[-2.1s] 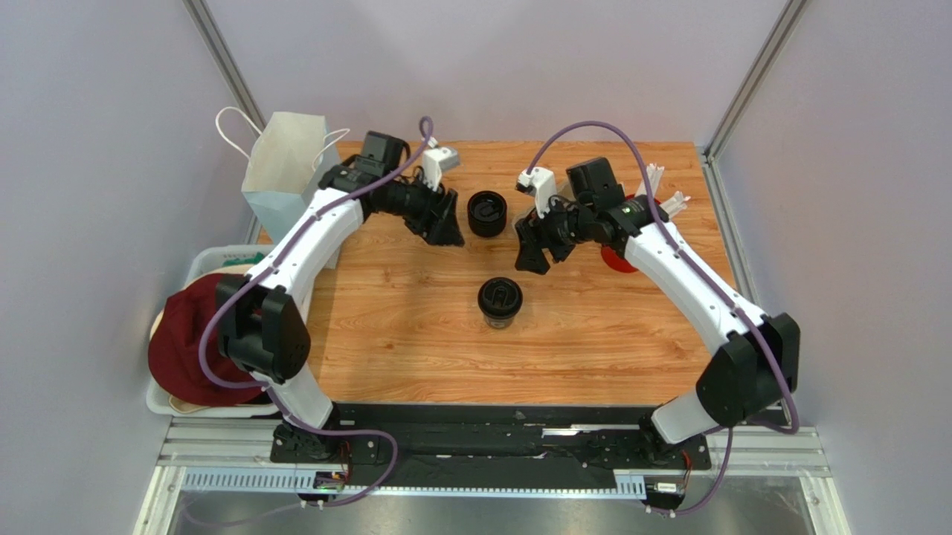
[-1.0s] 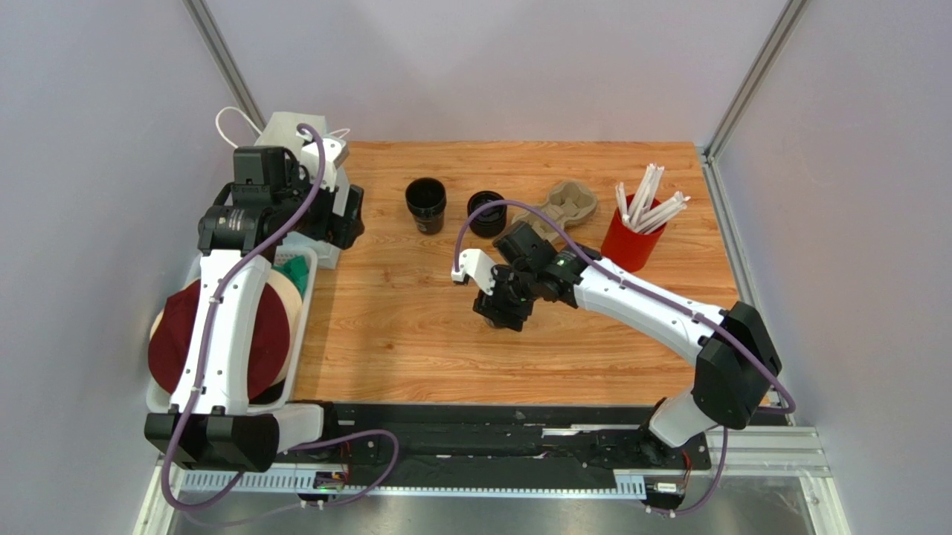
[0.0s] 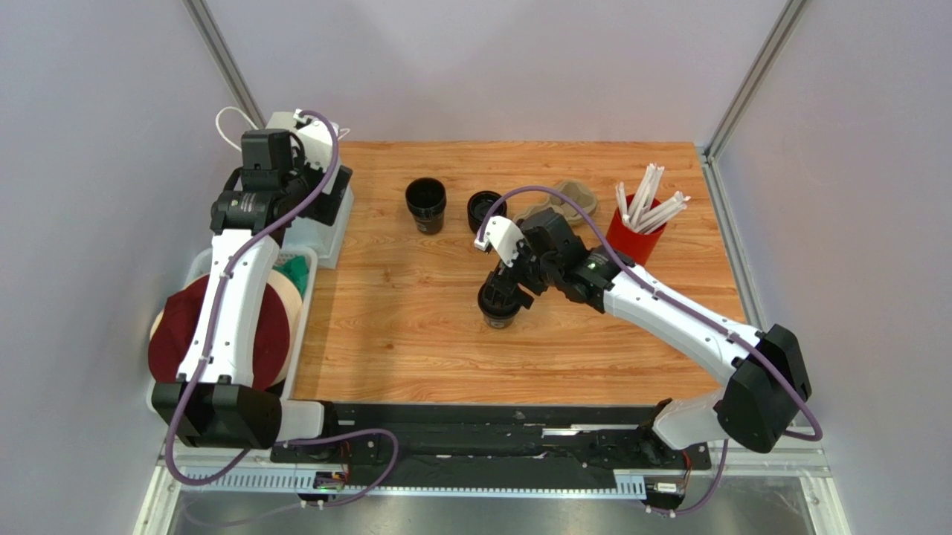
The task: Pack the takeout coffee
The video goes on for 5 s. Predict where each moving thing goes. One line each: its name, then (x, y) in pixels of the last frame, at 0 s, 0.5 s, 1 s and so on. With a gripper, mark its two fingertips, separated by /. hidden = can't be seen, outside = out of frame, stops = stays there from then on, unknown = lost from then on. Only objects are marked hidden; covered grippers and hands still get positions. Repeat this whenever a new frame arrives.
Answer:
white paper bag: (300, 190) (302, 190) (302, 190) (302, 190) (307, 190) (321, 193) (349, 200) (364, 210) (371, 226) (384, 238) (401, 258)
robot's left gripper: (287, 185)/(332, 203) (295, 181)/(330, 196) (303, 179)/(320, 186) (312, 183)/(320, 186) (320, 185)/(320, 185) (329, 189)/(329, 189) (337, 205)/(337, 205) (335, 221)/(335, 221) (339, 243)/(339, 243) (358, 256)/(358, 256) (375, 271)/(375, 271)
robot's right gripper: (510, 289)/(528, 256) (512, 286)/(530, 253) (512, 284)/(530, 251) (514, 283)/(533, 251) (515, 279)/(535, 246) (517, 276)/(538, 244) (518, 276)/(538, 244) (518, 276)/(538, 244) (518, 276)/(538, 244) (521, 273)/(543, 242) (525, 270)/(547, 240)

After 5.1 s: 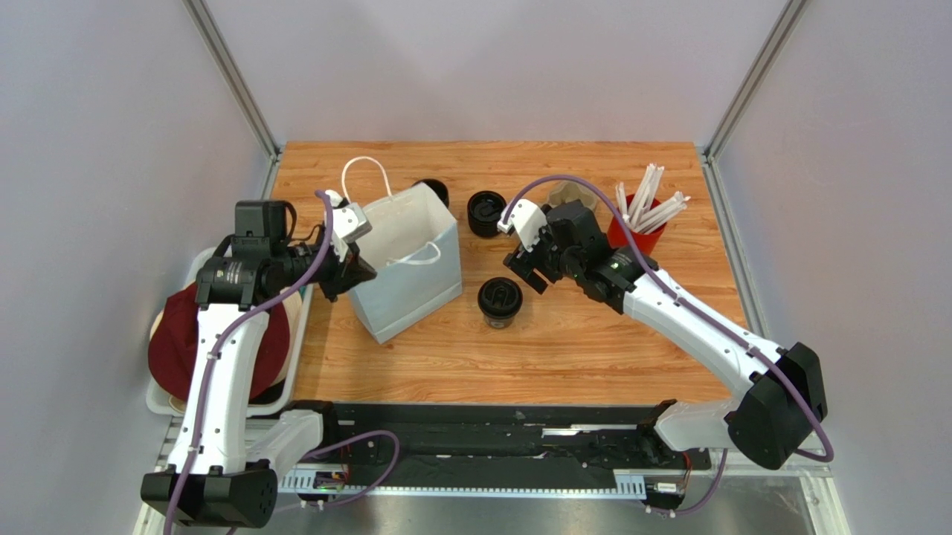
black lidded coffee cup: (500, 302) (500, 302) (500, 302) (500, 302) (500, 302) (500, 302) (501, 301) (509, 291) (528, 268) (537, 236) (541, 233)
robot's left gripper: (376, 273)/(376, 274) (369, 263)/(383, 287) (357, 247)/(378, 274) (336, 242)/(364, 264) (330, 240)/(359, 261) (330, 241)/(359, 262) (332, 241)/(361, 262) (343, 244)/(369, 267) (350, 220)/(375, 255) (404, 251)/(412, 294) (424, 262)/(428, 286)
robot's right gripper: (525, 270)/(548, 240) (519, 292)/(534, 261) (517, 315)/(524, 287) (503, 327)/(509, 303) (495, 317)/(501, 294) (495, 315)/(499, 304) (497, 311)/(497, 309) (501, 308)/(501, 307) (524, 274)/(525, 272) (537, 244)/(538, 242) (540, 244)/(540, 242)

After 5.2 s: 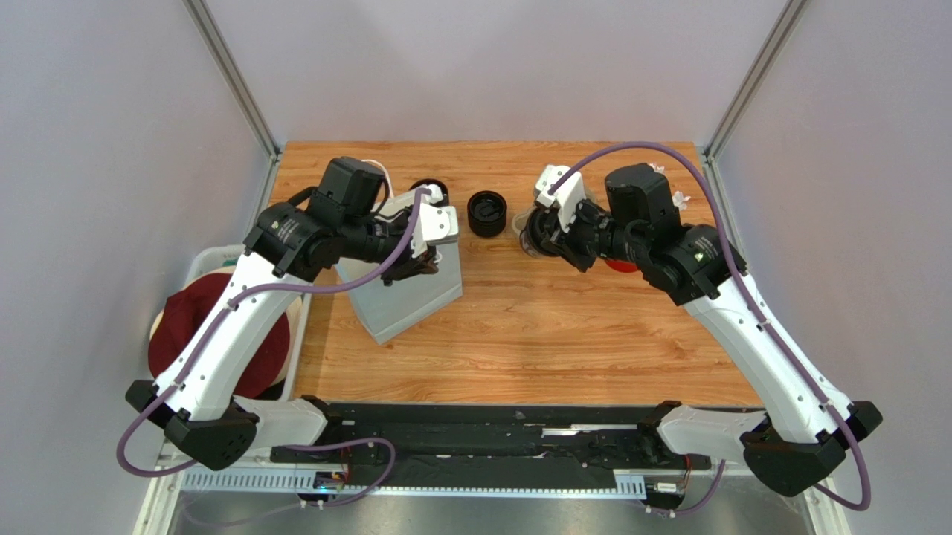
white paper bag: (403, 262) (409, 276) (425, 291) (442, 300) (455, 303) (463, 304) stops
black lidded coffee cup: (543, 232) (558, 227) (569, 224) (575, 219) (586, 210) (594, 198) (581, 186) (538, 192) (496, 226) (479, 256) (479, 264)
robot's left gripper: (438, 266)/(438, 271) (458, 272)/(458, 272) (475, 276)/(475, 276) (499, 284)/(499, 284) (526, 285)/(526, 287) (526, 235)/(530, 286) (459, 164)/(480, 217) (393, 173)/(425, 215) (374, 180)/(409, 212) (392, 182)/(421, 211) (401, 191)/(423, 214)
robot's right gripper: (544, 243)/(545, 242) (557, 239)/(558, 237) (569, 236)/(570, 234) (573, 232)/(574, 230) (584, 222)/(585, 221) (590, 210)/(592, 208) (583, 197)/(584, 196) (540, 191)/(541, 190) (495, 236)/(496, 235) (477, 256)/(477, 254) (476, 266)/(477, 265)

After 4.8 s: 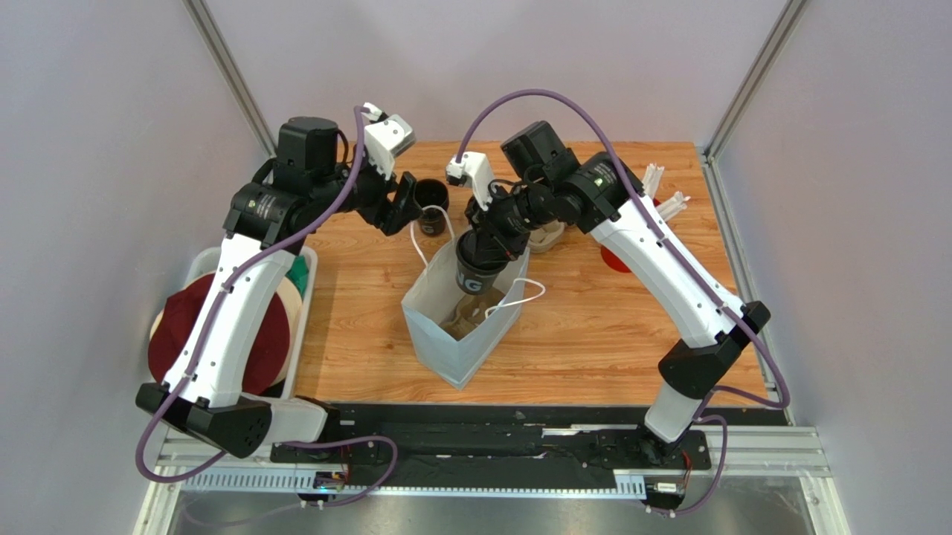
black lidded coffee cup: (479, 262) (480, 269) (482, 285) (483, 286) (485, 286) (487, 283) (490, 282) (493, 282) (495, 286) stops
robot's left gripper: (399, 187)/(423, 211) (405, 192)/(423, 211) (409, 199)/(423, 213) (411, 201)/(422, 212) (416, 206)/(418, 208) (413, 204)/(413, 204) (408, 201)/(408, 201) (408, 200)/(408, 200) (409, 199)/(409, 199) (399, 194)/(399, 194) (401, 194)/(401, 194)
robot's right gripper: (476, 260)/(477, 258) (476, 268)/(476, 267) (474, 285)/(474, 284) (473, 283)/(474, 281) (475, 285)/(475, 284) (479, 287)/(480, 286) (483, 291)/(483, 290) (488, 294)/(489, 293) (489, 301)/(490, 300) stops

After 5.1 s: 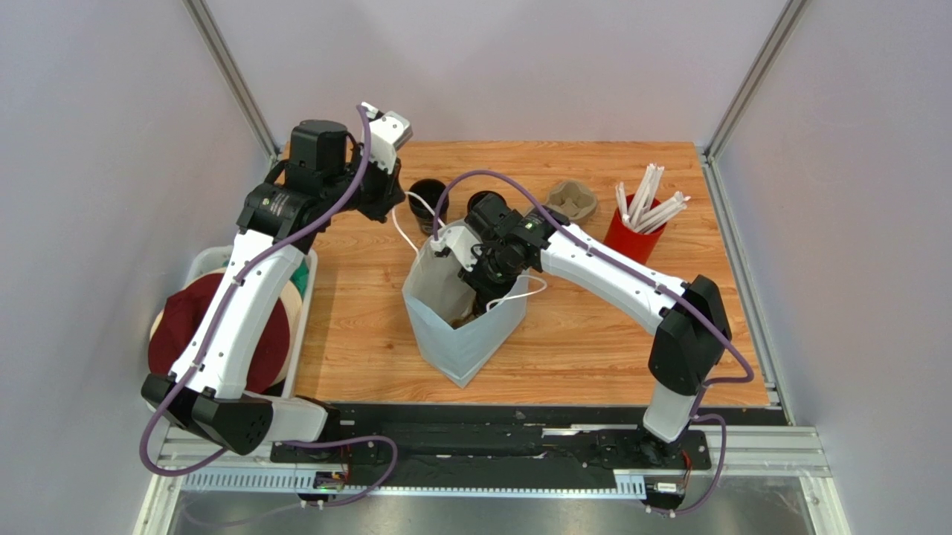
robot's left gripper: (404, 195)/(404, 195) (409, 197)/(409, 197) (411, 197)/(411, 197) (411, 197)/(411, 197) (411, 197)/(411, 197) (412, 197)/(412, 197) (413, 198)/(413, 198) (416, 199)/(416, 199) (425, 195)/(426, 195) (450, 192)/(451, 192) (480, 199)/(480, 199)
robot's right gripper: (490, 308)/(491, 307) (489, 315)/(490, 314) (487, 321)/(488, 320) (486, 322)/(487, 321) (486, 321)/(486, 320) (491, 319)/(493, 315) (491, 318)/(499, 300) (479, 293)/(493, 263) (528, 199)/(557, 171) (608, 166)/(640, 156) (650, 165)/(675, 163)

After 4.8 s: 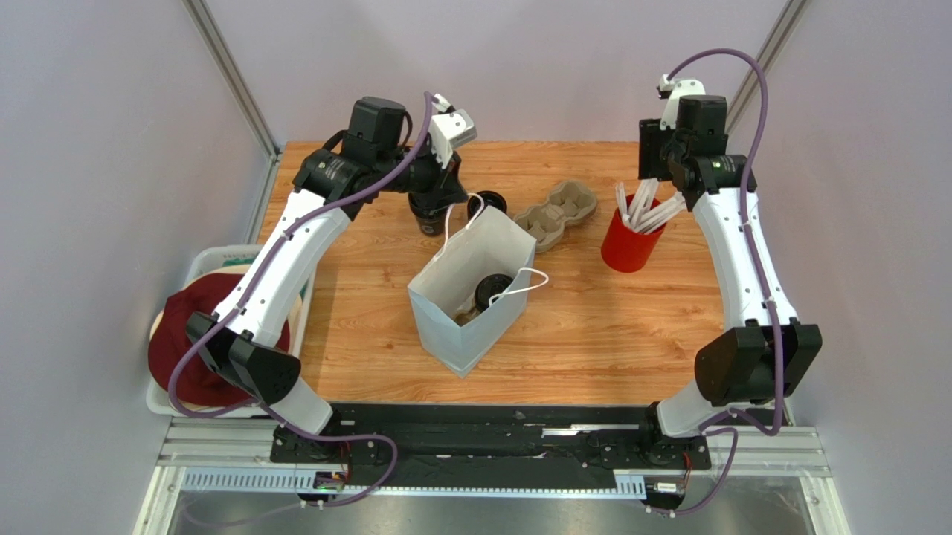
white wrapped straw: (646, 205) (646, 205) (646, 205) (647, 204) (657, 190) (634, 171) (588, 167) (515, 220) (472, 245) (479, 283) (480, 286)
robot's left gripper: (469, 197)/(469, 197) (489, 200)/(490, 200) (493, 200)/(494, 201) (495, 203)/(496, 203) (497, 206)/(497, 207) (500, 201)/(500, 202) (502, 178)/(505, 188) (437, 141)/(458, 170) (338, 165)/(370, 185) (332, 172)/(365, 191) (334, 174)/(366, 193)
robot's right gripper: (646, 163)/(674, 161) (656, 170)/(676, 169) (658, 175)/(665, 175) (659, 177)/(660, 177) (679, 144)/(681, 143) (651, 134)/(652, 134) (613, 142)/(614, 142) (529, 187)/(530, 186) (463, 223)/(463, 222) (450, 256)/(451, 255) (443, 262)/(448, 247)

